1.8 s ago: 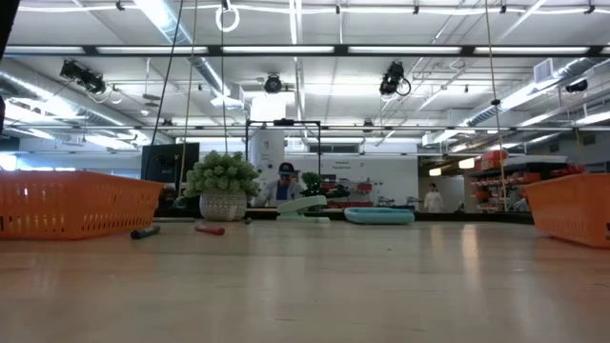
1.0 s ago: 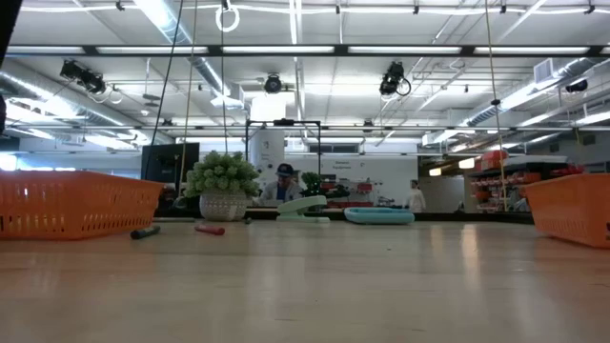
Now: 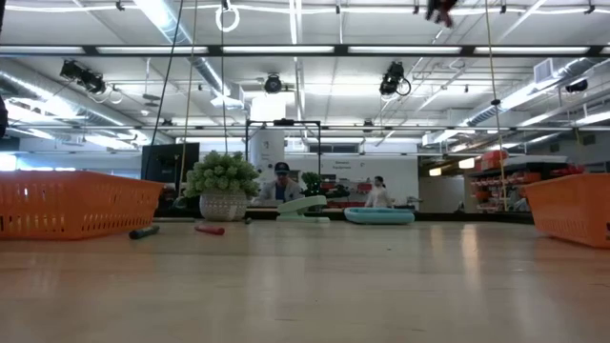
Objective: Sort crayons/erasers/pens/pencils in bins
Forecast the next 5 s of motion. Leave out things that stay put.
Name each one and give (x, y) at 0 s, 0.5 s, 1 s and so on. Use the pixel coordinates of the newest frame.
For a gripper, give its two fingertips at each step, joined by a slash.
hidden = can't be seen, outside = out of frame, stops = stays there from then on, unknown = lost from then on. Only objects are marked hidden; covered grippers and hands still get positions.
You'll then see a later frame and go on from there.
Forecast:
red pen: (443, 14) (575, 83) (594, 132) (605, 162) hidden hidden hidden hidden hidden hidden hidden
robot's left gripper: outside outside outside outside outside outside (274, 3)/outside (279, 20)/(269, 6) (218, 130)/(208, 121) (215, 182)/(201, 178) (223, 207)/(203, 208)
robot's right gripper: (427, 20)/(433, 23) (531, 92)/(538, 92) (558, 135)/(566, 135) (580, 168)/(589, 169) (587, 205)/(596, 206) (591, 225)/(601, 226) (587, 224)/outside (564, 190)/(597, 195) (525, 113)/(552, 120) (504, 70)/(526, 80) (493, 65)/(514, 77)

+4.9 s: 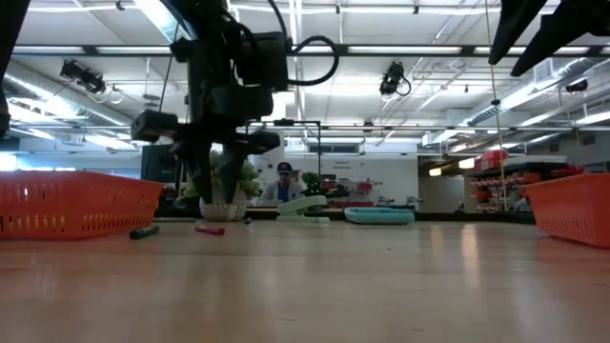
red pen: (210, 230) (210, 230) (210, 230) (210, 230) (210, 230) (209, 230) (218, 221) (276, 166) (339, 76) hidden hidden
robot's left gripper: (228, 201)/(209, 201) (221, 214)/(200, 216) (227, 213)/(211, 215) (227, 214)/(210, 215) (217, 232)/(194, 233) (209, 234)/(197, 235) (216, 229)/(210, 229) (277, 173)/(273, 173) (355, 53)/(354, 48) outside outside
robot's right gripper: (493, 65)/(514, 77) (493, 66)/(513, 77) (493, 66)/(513, 76) (492, 65)/(512, 76) (491, 64)/(511, 76) (491, 63)/(511, 75) (491, 63)/(511, 75) (496, 63)/(516, 75) outside outside outside

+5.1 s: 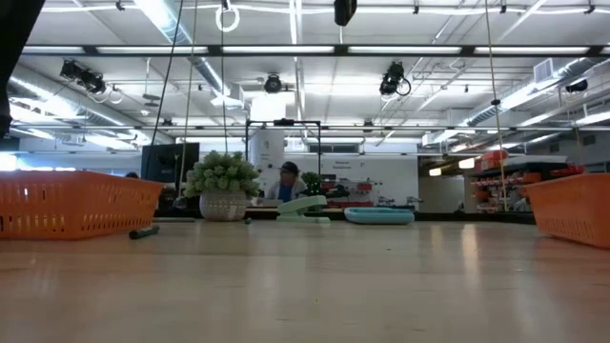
red pen: hidden hidden hidden hidden hidden (514, 52) (591, 123) hidden hidden (596, 161) hidden
orange plastic basket: (576, 210) (576, 210) (576, 210) (576, 210) (576, 210) (576, 210) (576, 210) (569, 190) (559, 210) stops
robot's left gripper: outside outside outside outside outside outside outside outside (367, 20)/(368, 19) (364, 36)/(365, 34) (350, 47)/(352, 44)
robot's right gripper: outside outside outside outside outside (483, 50)/(487, 54) (575, 142)/(582, 145) (602, 182)/(608, 184) (591, 164)/(597, 167) (562, 164)/(567, 166) (562, 196)/(566, 198)

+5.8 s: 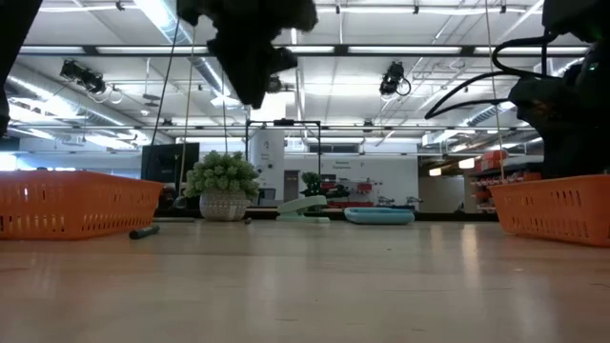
dark green pen: (145, 232) (145, 232) (145, 232) (144, 232) (138, 232) (132, 232) (129, 232) (119, 234) stops
robot's left gripper: (256, 105)/(246, 101) (185, 177)/(203, 179) (181, 197)/(205, 202) (139, 208)/(156, 220) (143, 214)/(159, 223) (137, 220)/(150, 228) (134, 230)/(149, 239) (166, 225)/(179, 229) (141, 208)/(136, 209) (137, 214)/(119, 214) (130, 224)/(107, 223)
robot's right gripper: (546, 193)/(557, 197) (541, 176)/(551, 182) (536, 174)/(546, 180) (535, 173)/(545, 179) (535, 173)/(545, 179) (536, 173)/(546, 179) (535, 173)/(546, 179) (535, 173)/(545, 179) (532, 172)/(543, 178) (523, 164)/(533, 171) (520, 161)/(530, 169)

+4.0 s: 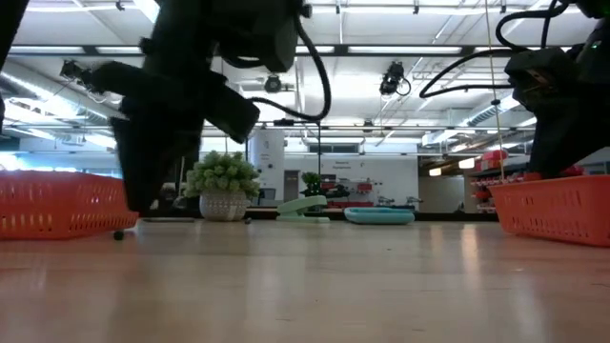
dark green pen: (119, 234) (119, 234) (119, 234) (119, 234) (122, 234) (129, 233) (137, 233) (154, 232) (173, 232) (178, 231) (180, 231)
robot's left gripper: (141, 208)/(136, 209) (137, 214)/(119, 214) (130, 224)/(107, 223) (139, 223)/(119, 221) (121, 220)/(100, 217) (118, 222)/(96, 220) (117, 231)/(94, 231) (126, 222)/(104, 222) (167, 213)/(148, 216) (189, 204)/(174, 206) (176, 215)/(157, 212)
robot's right gripper: (532, 172)/(543, 178) (523, 164)/(533, 171) (520, 161)/(530, 169) (520, 161)/(530, 169) (516, 160)/(526, 168) (513, 159)/(524, 167) (512, 159)/(522, 167) (512, 159)/(522, 167) (512, 159)/(523, 167) (510, 156)/(520, 164) (508, 153)/(518, 162)

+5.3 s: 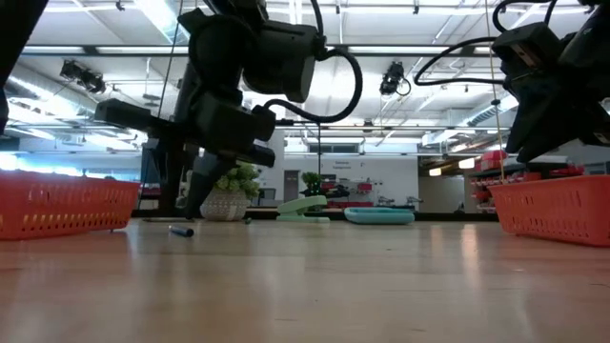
dark green pen: (181, 231) (198, 229) (215, 228) (229, 227) (241, 225) (247, 225) (250, 225) (271, 207) (334, 117) (390, 22) hidden
robot's left gripper: (187, 217)/(168, 215) (178, 232)/(159, 231) (198, 213)/(181, 212) (222, 210)/(212, 209) (254, 212)/(243, 212) (249, 229)/(241, 229) (251, 231)/(246, 231) (266, 223)/(264, 223) (341, 129)/(341, 127) outside outside
robot's right gripper: (508, 153)/(518, 162) (508, 153)/(518, 162) (508, 154)/(518, 163) (508, 154)/(518, 163) (503, 153)/(513, 162) (502, 153)/(512, 162) (505, 154)/(515, 162) (505, 154)/(515, 162) (453, 20)/(458, 33) outside outside

